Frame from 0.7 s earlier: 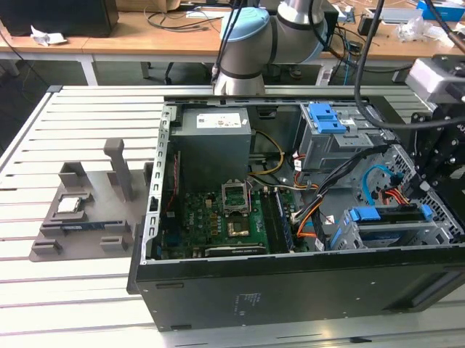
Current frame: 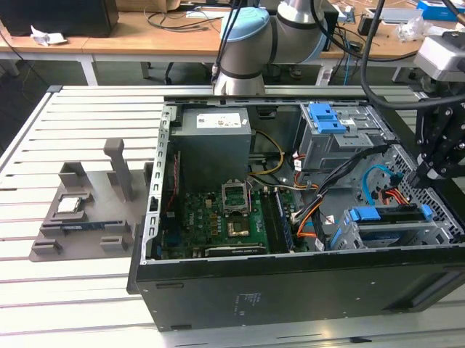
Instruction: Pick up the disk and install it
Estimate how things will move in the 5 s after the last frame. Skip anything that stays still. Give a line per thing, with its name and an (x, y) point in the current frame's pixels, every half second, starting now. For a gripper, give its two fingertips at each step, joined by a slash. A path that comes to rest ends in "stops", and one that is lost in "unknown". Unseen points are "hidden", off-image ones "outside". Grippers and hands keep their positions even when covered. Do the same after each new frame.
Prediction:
gripper: (422, 183)/(422, 183) (419, 179)/(426, 188) (411, 169)/(421, 183) (398, 169)/(408, 183) (397, 174)/(407, 188) (398, 176)/(405, 186) (401, 180)/(403, 184) (400, 186)/(402, 190) (399, 196)/(402, 200) (402, 199)/(404, 203) (401, 201)/(403, 204)

